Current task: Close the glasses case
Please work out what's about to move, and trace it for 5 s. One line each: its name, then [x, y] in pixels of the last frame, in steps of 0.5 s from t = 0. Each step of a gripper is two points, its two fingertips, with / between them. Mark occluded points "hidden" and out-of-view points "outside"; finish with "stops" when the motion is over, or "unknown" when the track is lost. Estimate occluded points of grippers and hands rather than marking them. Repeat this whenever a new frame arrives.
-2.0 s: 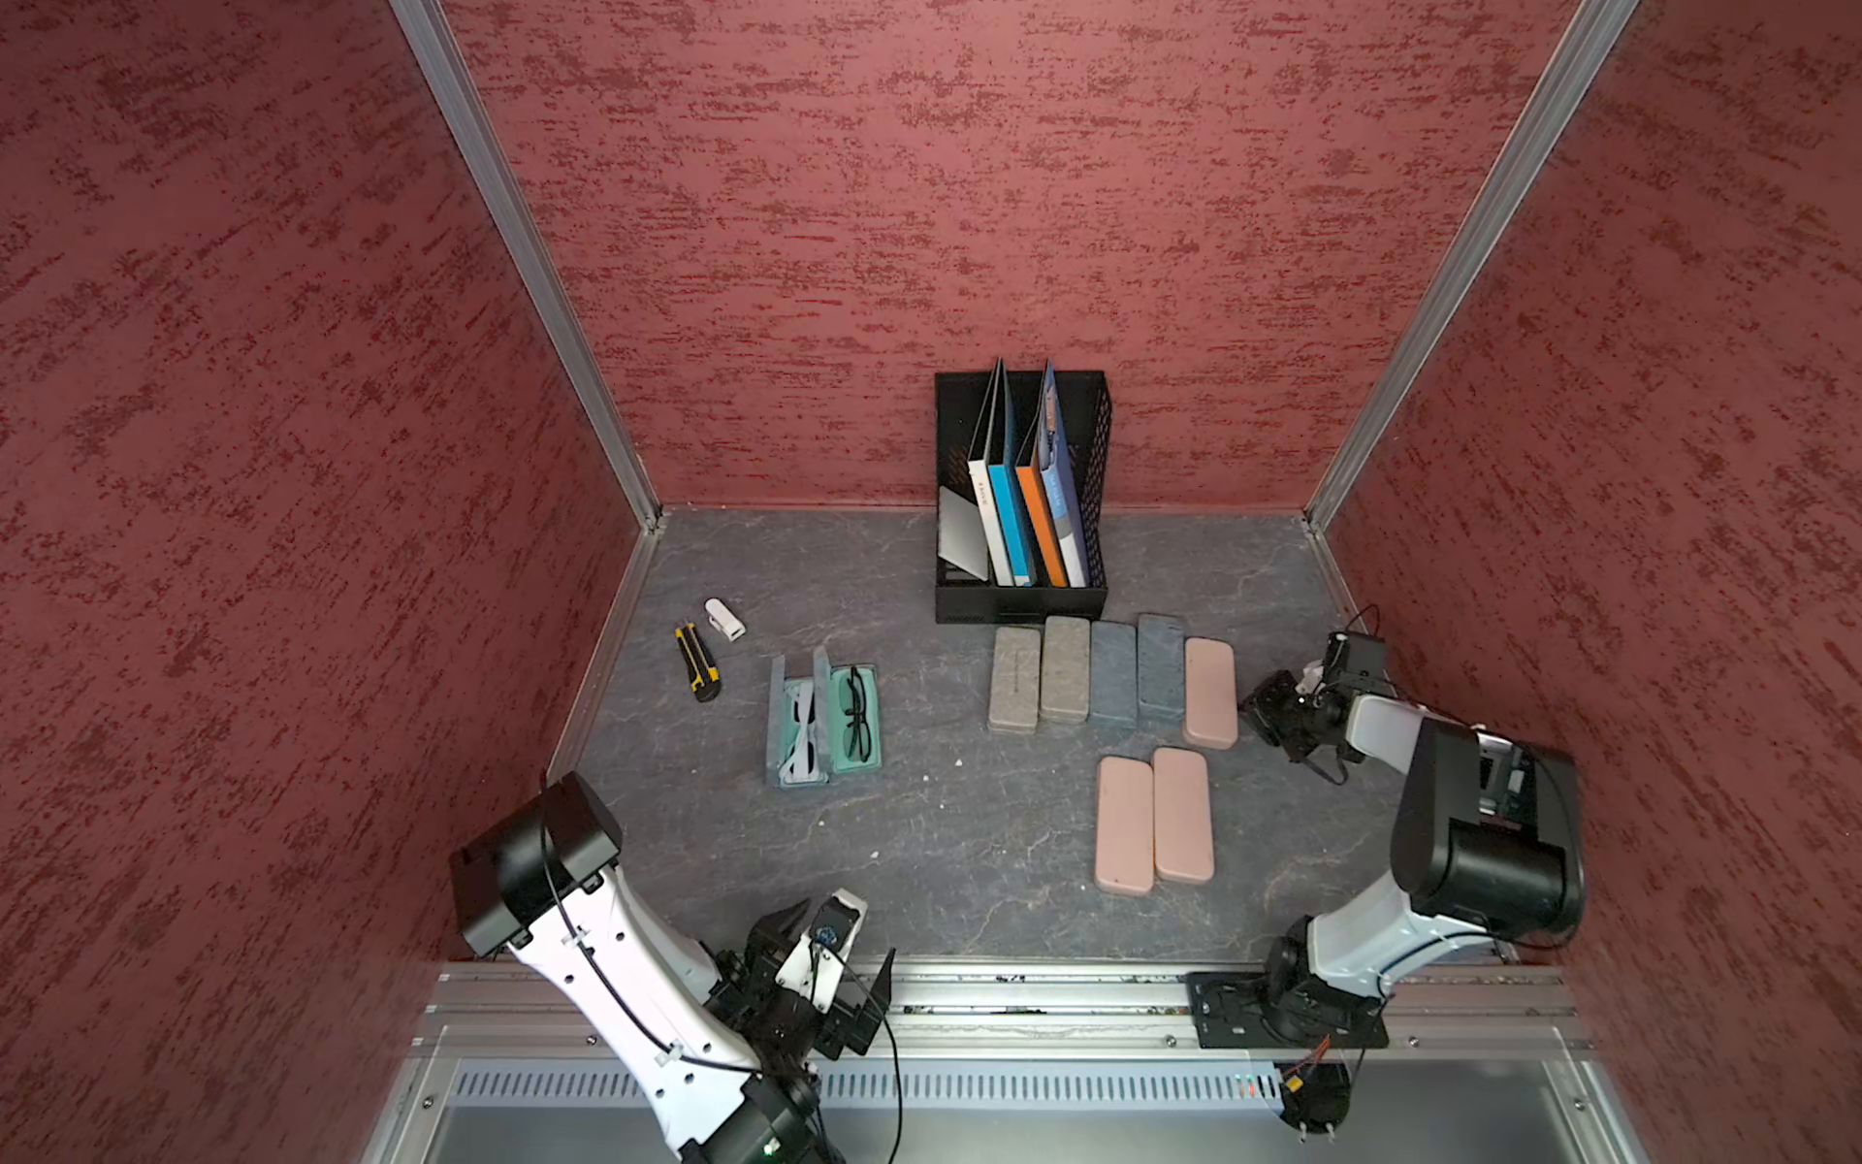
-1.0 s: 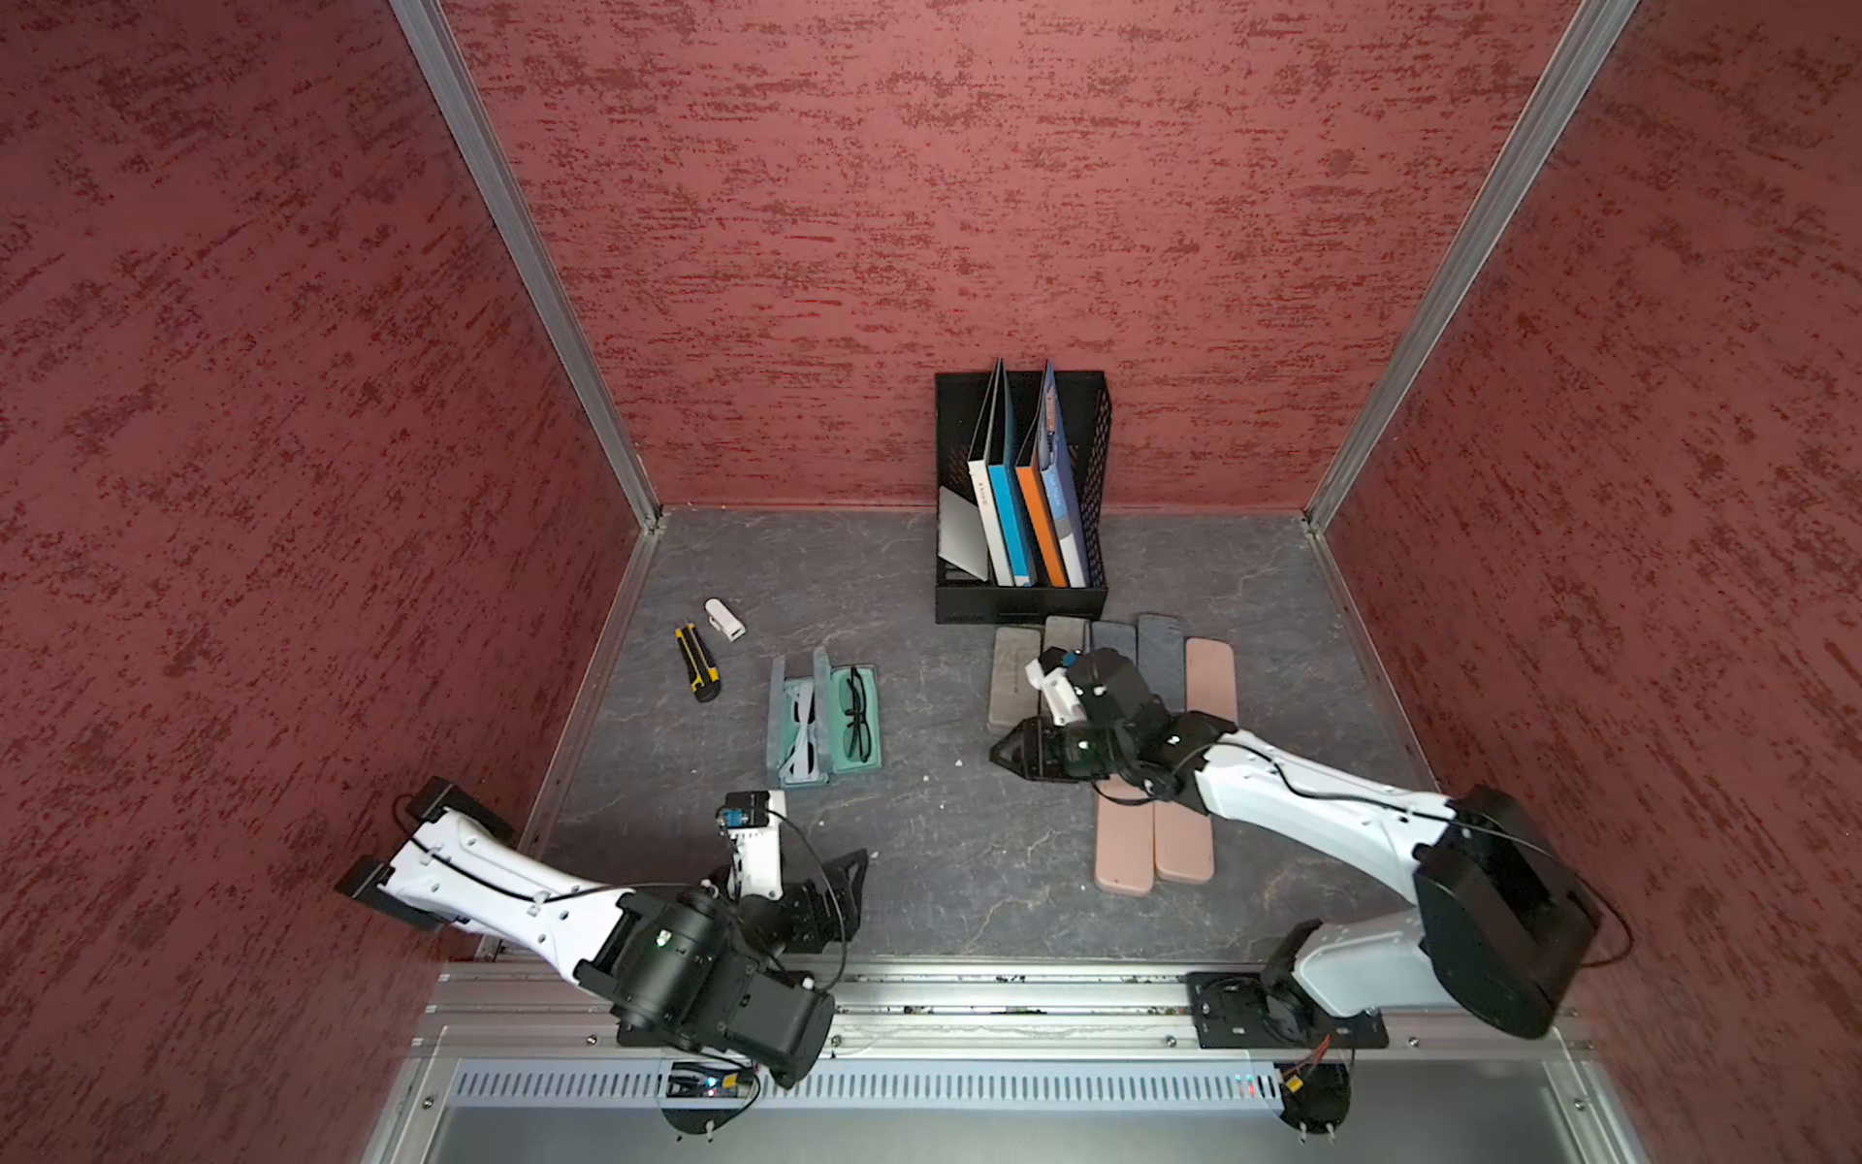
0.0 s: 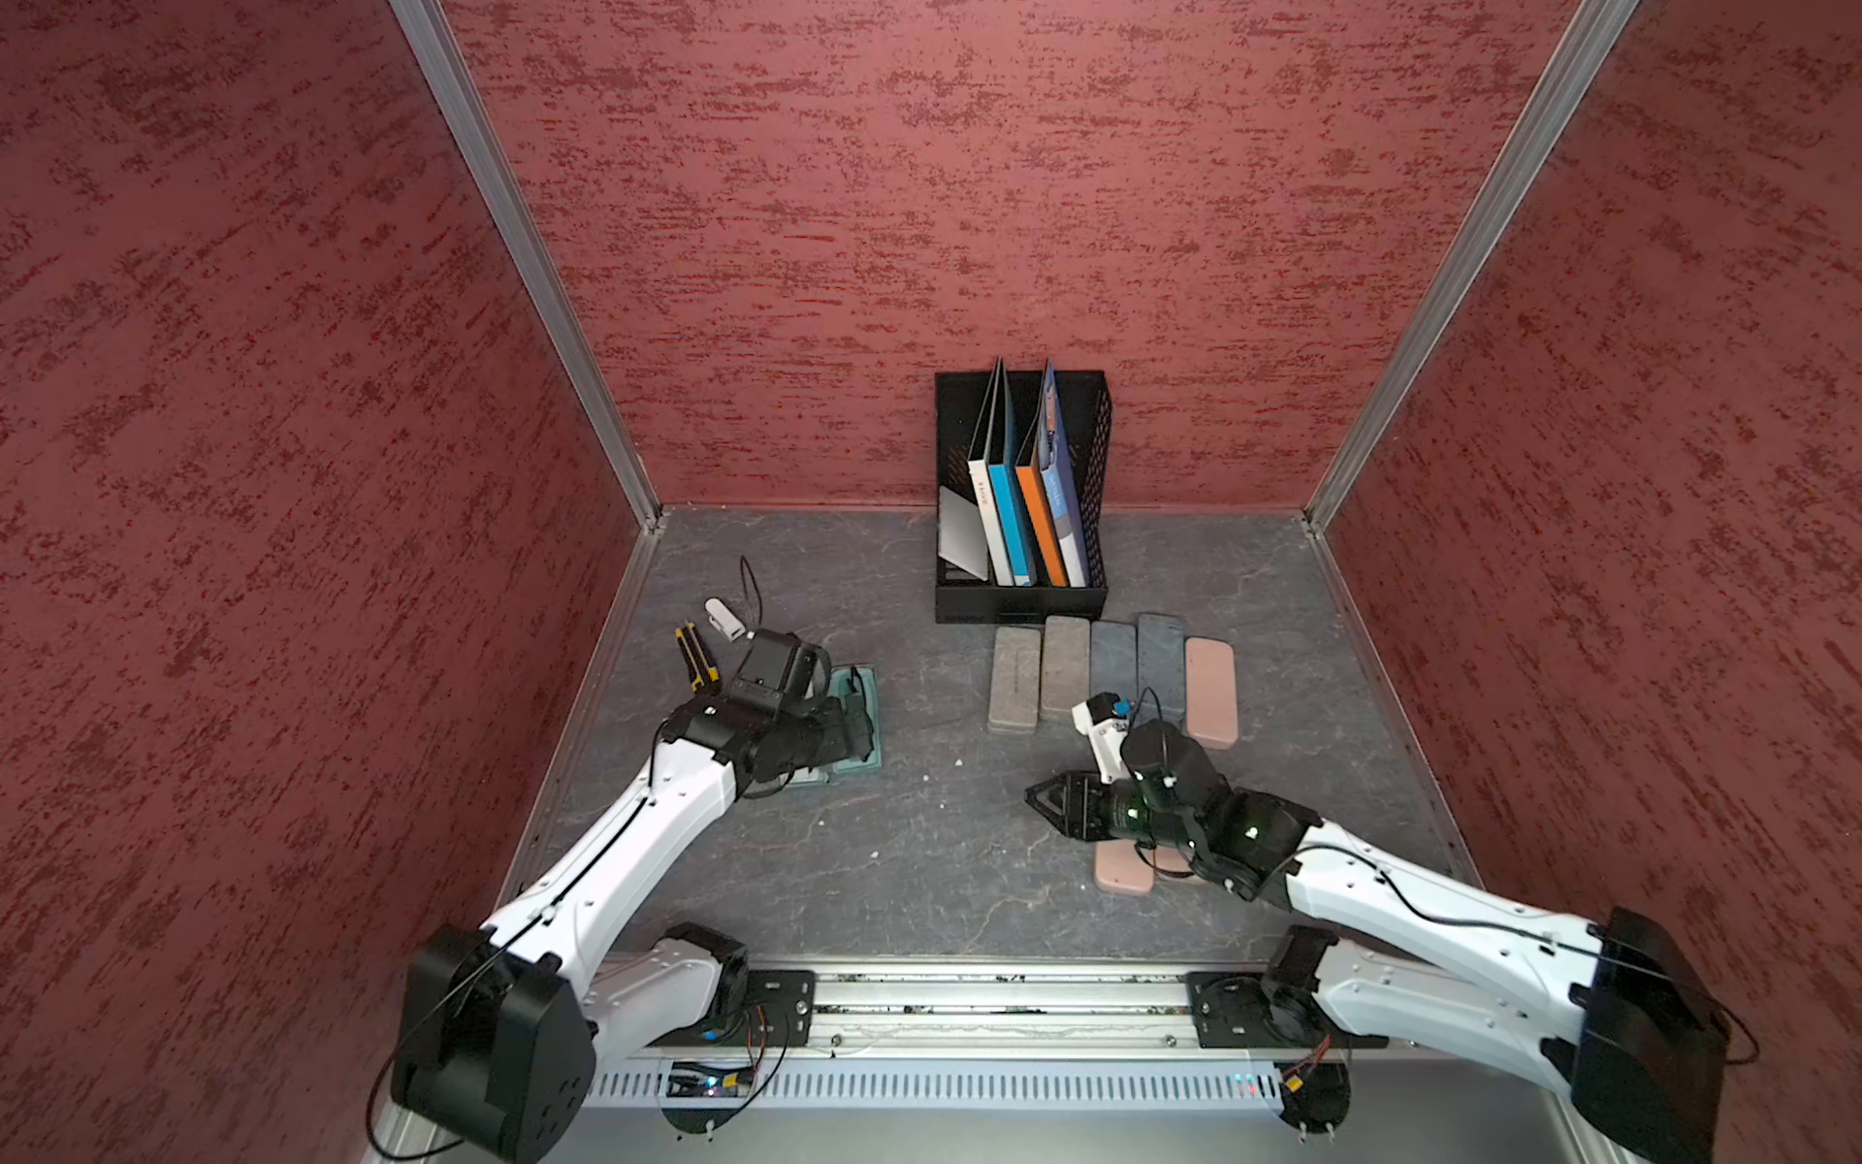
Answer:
grey-green glasses case with black glasses: [849, 716] [855, 716] [872, 717] [879, 720] [881, 723] [887, 726] [896, 727] [911, 745] [926, 768] stops
robot's left gripper: [800, 747]/[870, 727] [825, 735]/[867, 726] [856, 742]/[882, 739] [869, 778]/[895, 778] [828, 742]/[891, 730] [851, 740]/[882, 735] [863, 765]/[881, 764] [865, 783]/[880, 782] [895, 827]/[912, 828] [924, 865]/[940, 867] [900, 862]/[944, 866]
robot's right gripper: [1028, 796]/[1047, 795] [1035, 809]/[1060, 807] [1036, 812]/[1066, 808] [1041, 808]/[1072, 804] [1044, 806]/[1075, 803] [1053, 803]/[1085, 799] [1057, 803]/[1088, 799] [1062, 805]/[1093, 801] [1066, 816]/[1096, 813] [1053, 820]/[1081, 818] [1035, 813]/[1059, 810]

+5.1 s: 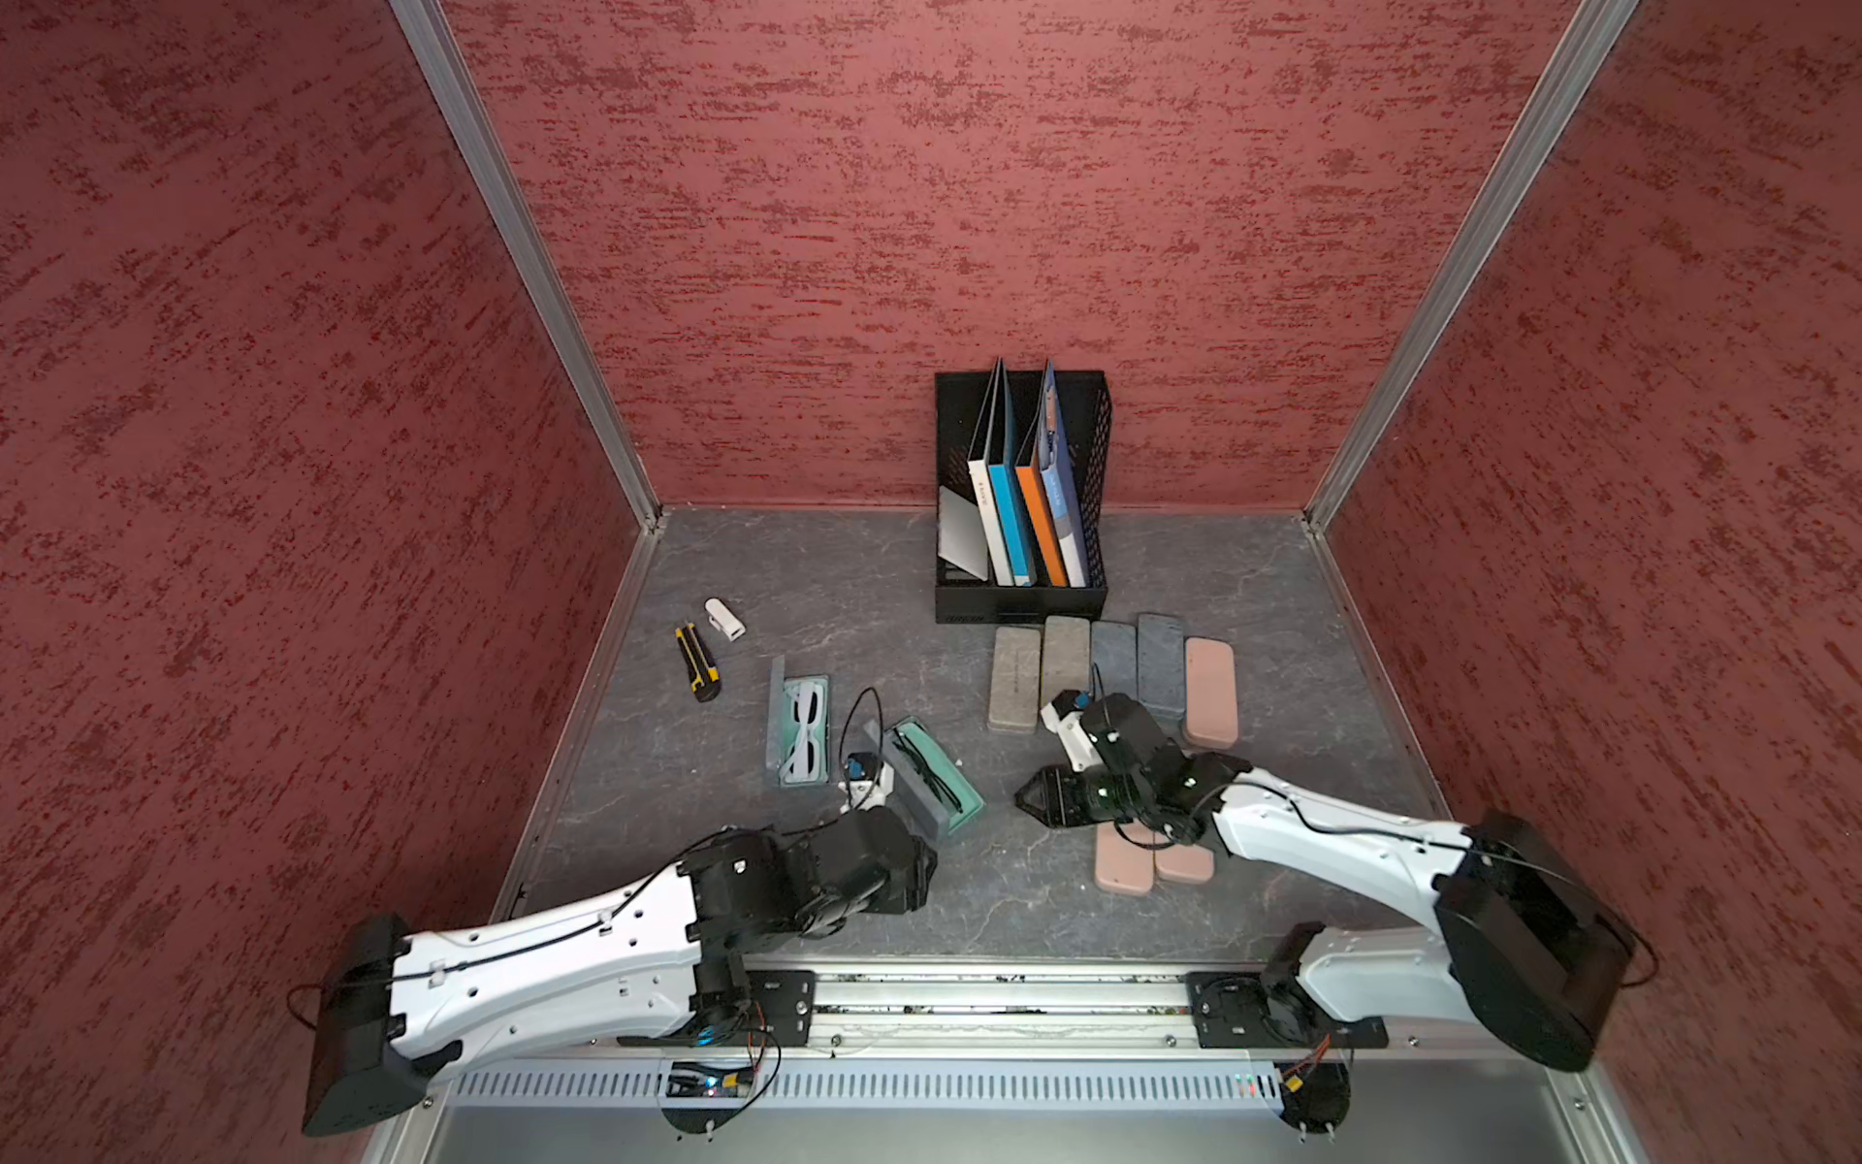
grey-green glasses case with black glasses: [928, 777] [928, 777] [933, 775] [949, 774] [995, 797] [1010, 818] stops
robot's left gripper: [886, 859]/[935, 861] [867, 821]/[900, 812] [888, 797]/[910, 791] [910, 788]/[927, 784] [941, 789]/[958, 787] [970, 803]/[989, 803] [973, 798]/[992, 798] [985, 794]/[997, 793] [1000, 789]/[1010, 789] [1012, 802]/[1021, 802] [999, 798]/[1049, 800]
robot's right gripper: [1018, 798]/[1041, 795] [973, 777]/[988, 775] [971, 781]/[979, 780] [986, 795]/[989, 795] [1034, 832]/[1035, 832] [1048, 847]/[1057, 846] [1053, 837]/[1063, 836] [1041, 830]/[1048, 829] [1042, 834]/[1046, 834] [1059, 825]/[1065, 825] [1099, 813]/[1113, 812]

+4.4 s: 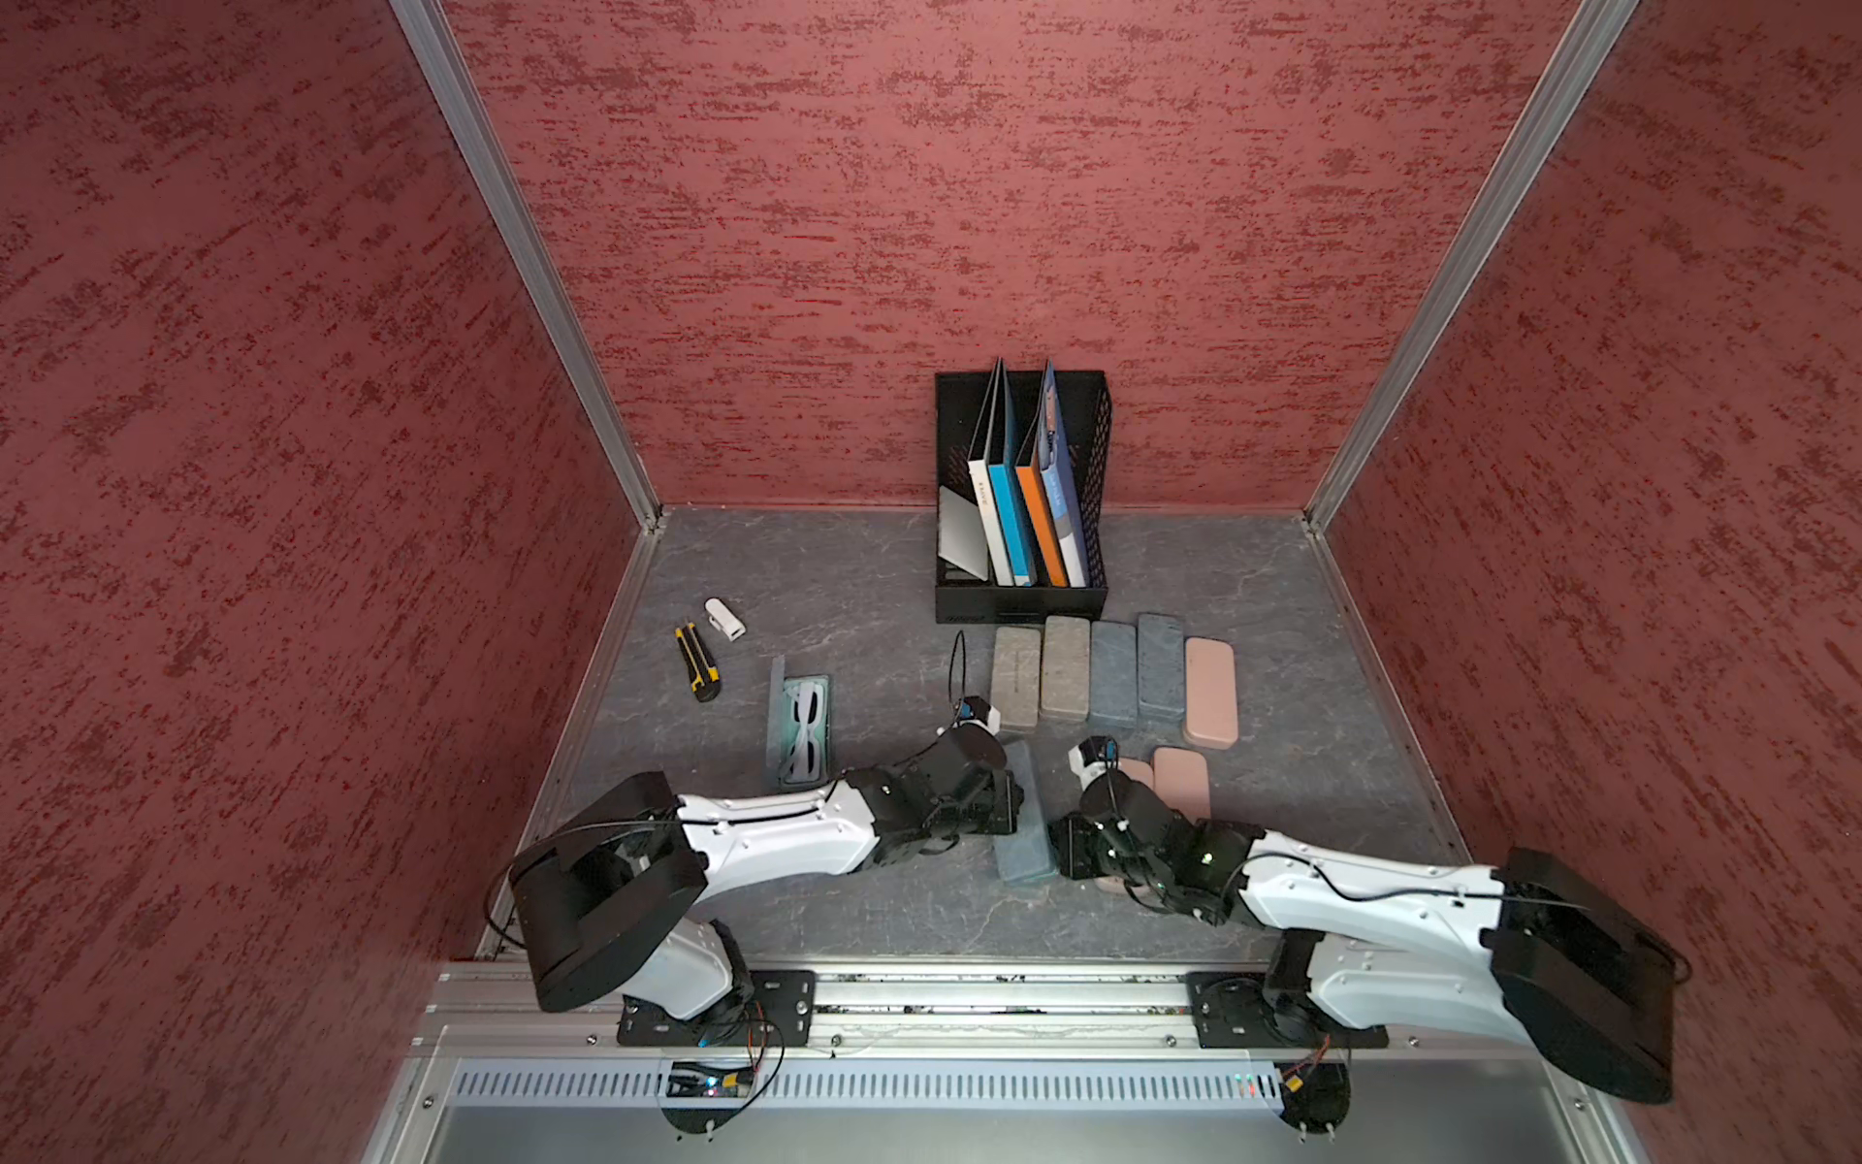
grey-green glasses case with black glasses: [1018, 812] [1017, 813] [1016, 815] [1022, 816] [1030, 817] [1039, 818] [1064, 816] [1079, 815] stops
grey-green glasses case with white glasses: [797, 725] [797, 725] [797, 725] [797, 725] [797, 725] [797, 725] [797, 725] [797, 725] [798, 725] [809, 727] [851, 736]
robot's left gripper: [1014, 795]/[1023, 795] [1008, 804]/[1043, 805] [1000, 800]/[1031, 801] [1046, 804]/[1079, 806] [958, 801]/[1000, 801] [1011, 821]/[1040, 824] [1041, 823]/[1076, 824] [845, 735]/[903, 709] [749, 759]/[816, 723] [777, 745]/[816, 728] [821, 757]/[841, 752]
robot's right gripper: [1051, 830]/[1056, 830] [1094, 812]/[1106, 811] [1116, 816]/[1134, 815] [1130, 821]/[1149, 820] [1127, 825]/[1147, 823] [1117, 812]/[1140, 810] [1107, 811]/[1153, 808] [1035, 788]/[1081, 784] [1007, 776]/[1054, 766] stops

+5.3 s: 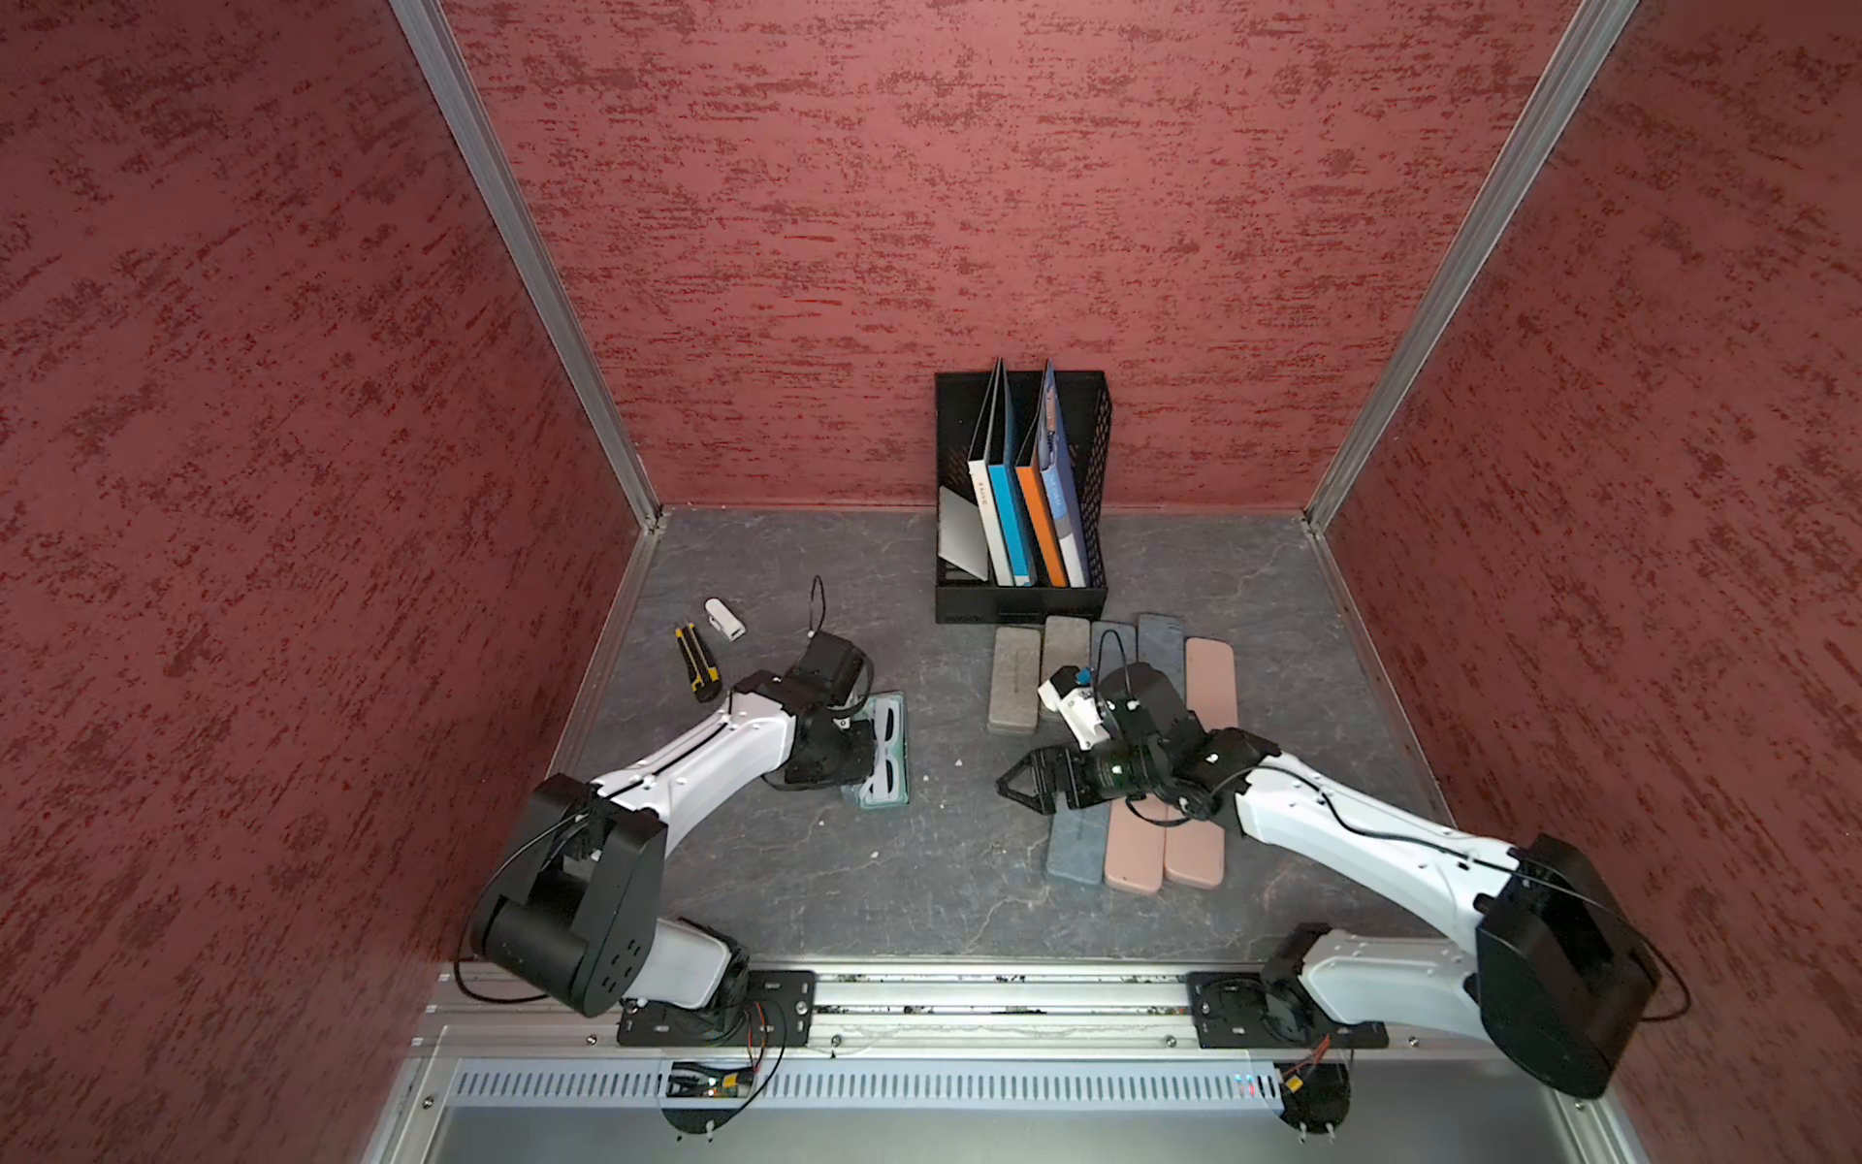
grey-green glasses case with white glasses: [876, 748] [913, 803] [933, 811] [952, 819] [972, 826] [972, 826] [972, 826] [976, 826] [985, 826] stops
robot's left gripper: [845, 773]/[864, 771] [881, 829]/[903, 829] [922, 860]/[945, 861] [933, 853]/[987, 853] [891, 817]/[942, 811] [910, 804]/[944, 801] [936, 804]/[957, 804] [950, 812]/[966, 813] [964, 819]/[974, 820] [971, 824]/[982, 825] [984, 835]/[994, 836]
robot's right gripper: [1001, 784]/[1049, 773] [1005, 794]/[1053, 782] [1014, 805]/[1061, 792] [1015, 806]/[1062, 795] [1007, 829]/[1044, 825] [1001, 847]/[1015, 847] [995, 840]/[1005, 841] [999, 840]/[1005, 840] [1007, 840]/[1010, 840] stops

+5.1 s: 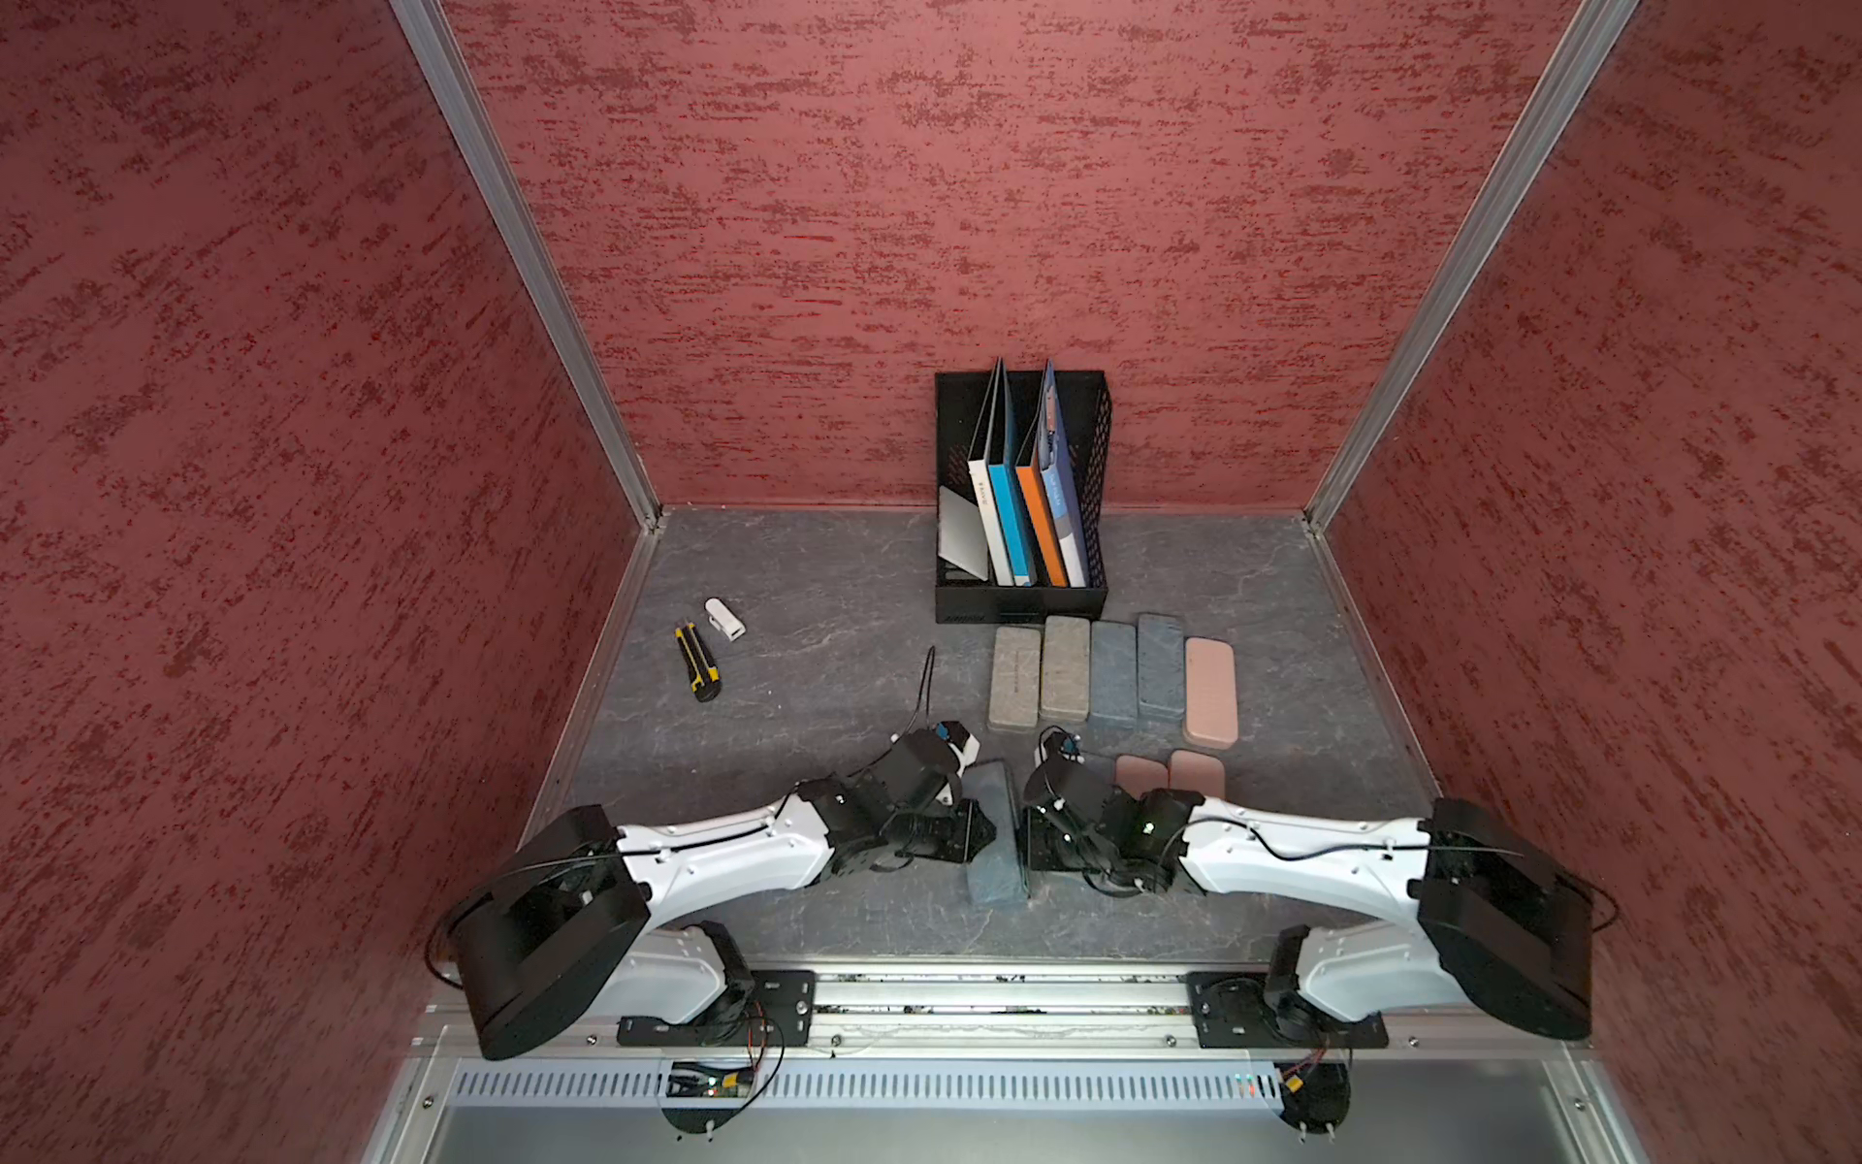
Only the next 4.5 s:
grey-green glasses case with white glasses: [992, 832] [1004, 826] [1010, 829] [1010, 829] [1040, 818] stops
robot's left gripper: [985, 834]/[996, 835] [984, 831]/[999, 833] [996, 823]/[1011, 825] [957, 821]/[1001, 822] [1008, 832]/[1018, 832] [948, 787]/[997, 782] [719, 743]/[778, 705] [676, 711]/[740, 675] [697, 677]/[764, 658] [715, 652]/[783, 642]
robot's right gripper: [1018, 837]/[1027, 837] [1027, 819]/[1043, 820] [1047, 800]/[1071, 803] [1100, 773]/[1146, 785] [1117, 772]/[1171, 791] [1156, 754]/[1218, 779] [1258, 709]/[1329, 743] [1231, 671]/[1301, 693] [1223, 645]/[1293, 662] [1209, 647]/[1278, 659]

